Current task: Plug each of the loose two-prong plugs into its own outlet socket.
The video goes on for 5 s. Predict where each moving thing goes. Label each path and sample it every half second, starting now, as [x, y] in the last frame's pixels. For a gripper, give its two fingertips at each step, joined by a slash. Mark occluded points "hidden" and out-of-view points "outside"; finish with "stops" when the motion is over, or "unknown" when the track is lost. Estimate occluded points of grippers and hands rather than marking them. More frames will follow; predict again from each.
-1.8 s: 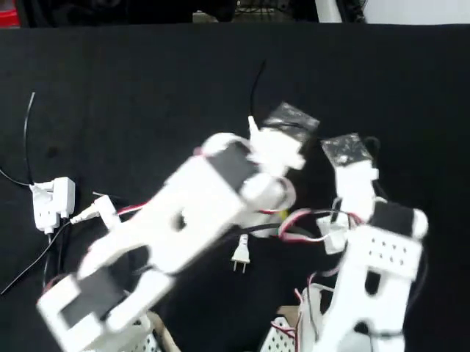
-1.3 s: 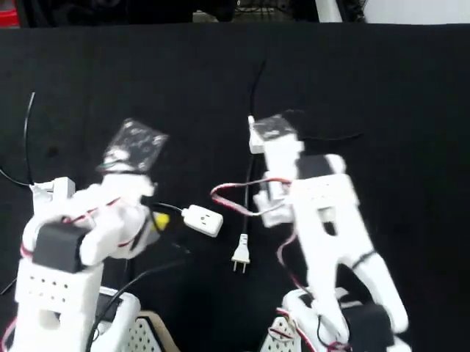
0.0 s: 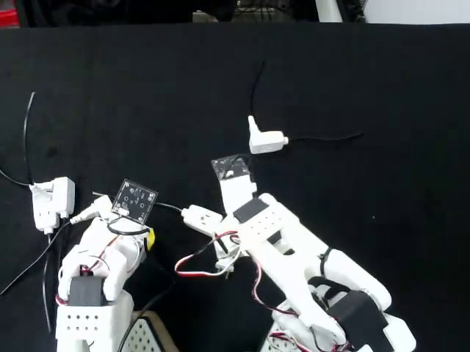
right gripper: [224, 255]/[245, 249] [221, 253]/[237, 250] [228, 235]/[242, 229] [238, 213]/[249, 203] [242, 198]/[253, 186] [241, 196]/[252, 183] [242, 198]/[254, 185] [242, 198]/[254, 185] [245, 197]/[257, 183] stops

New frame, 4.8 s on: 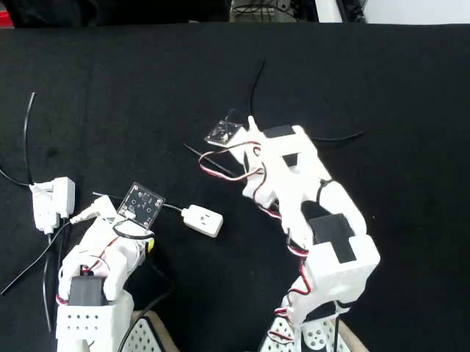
right gripper: [250, 194]/[261, 181] [244, 199]/[255, 186] [233, 191]/[244, 179] [233, 190]/[244, 178] [233, 190]/[244, 178] [231, 191]/[243, 179] [232, 193]/[244, 180] [233, 193]/[244, 181] [234, 194]/[244, 183] [230, 193]/[241, 183] [229, 187]/[240, 178]

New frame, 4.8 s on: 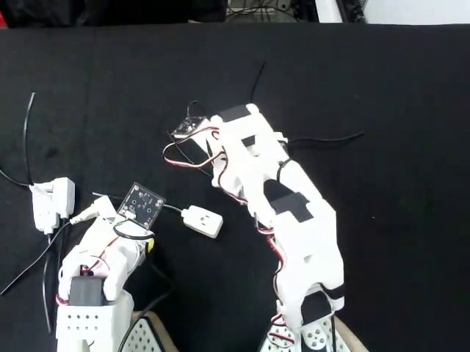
white two-prong plug with black cord: hidden hidden [198, 137] [199, 166] [195, 187] hidden hidden hidden hidden hidden hidden
left gripper: [147, 236]/[153, 239] [147, 231]/[153, 234] [148, 208]/[154, 209] [174, 181]/[199, 190] [168, 173]/[199, 192] [167, 183]/[181, 192] [173, 207]/[179, 210] [185, 229]/[188, 241] [198, 223]/[199, 251] [202, 209]/[200, 240] [207, 200]/[211, 216]
right gripper: [228, 193]/[239, 183] [224, 175]/[235, 168] [193, 142]/[206, 138] [190, 171]/[207, 163] [188, 195]/[203, 182] [203, 192]/[215, 182] [271, 180]/[283, 176] [333, 198]/[345, 198] [353, 224]/[365, 226] [356, 230]/[368, 233] [356, 230]/[368, 233]

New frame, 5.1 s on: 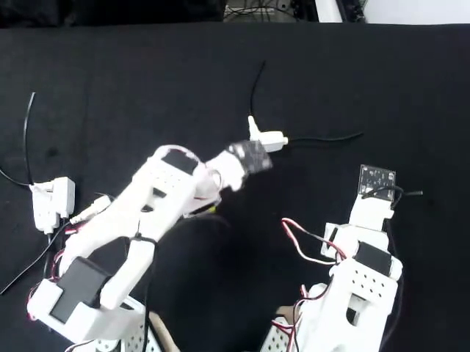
white outlet socket with black cord: hidden [201, 213] [202, 208] [202, 205] [202, 205] [202, 203] [201, 202] [201, 201] [198, 203] [194, 209] [194, 209]
left gripper: [208, 198]/[214, 211] [211, 201]/[224, 222] [200, 195]/[209, 201] [175, 196]/[182, 194] [129, 209]/[134, 211] [118, 221]/[123, 224] stops
right gripper: [356, 230]/[368, 233] [356, 230]/[368, 233] [354, 229]/[366, 231] [319, 223]/[332, 223] [235, 212]/[249, 204] [215, 209]/[229, 200] [214, 206]/[228, 198] [214, 204]/[227, 196] [210, 204]/[222, 196] [203, 206]/[215, 198] [200, 206]/[213, 197]

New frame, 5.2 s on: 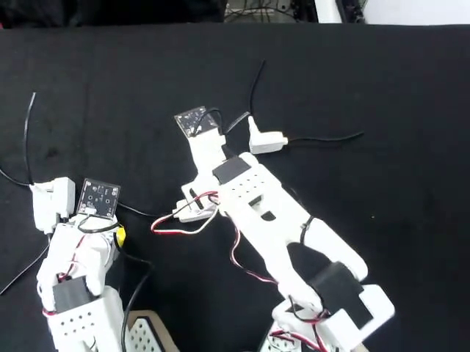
white two-prong plug with black cord: hidden hidden [203, 202] [200, 203] [192, 203] stops
white outlet socket with black cord: [195, 210] [195, 210] [195, 210] [192, 210] [184, 210] stops
white socket with angled plug: [102, 214] [102, 214] [102, 214] [102, 214] [102, 214] [102, 214] [102, 214] [89, 210] stops
left gripper: [117, 226]/[123, 228] [117, 226]/[123, 228] [117, 226]/[123, 228] [117, 226]/[123, 228] [117, 226]/[123, 228] [117, 225]/[122, 228] [117, 225]/[122, 227] [100, 226]/[106, 228] [100, 230]/[106, 232] [95, 229]/[101, 229] [93, 229]/[99, 228]
right gripper: [200, 206]/[212, 197] [201, 205]/[214, 197] [201, 205]/[213, 197] [196, 205]/[210, 197] [186, 205]/[203, 195] [232, 207]/[247, 198] [291, 208]/[304, 203] [318, 225]/[325, 223] [323, 231]/[330, 229] stops

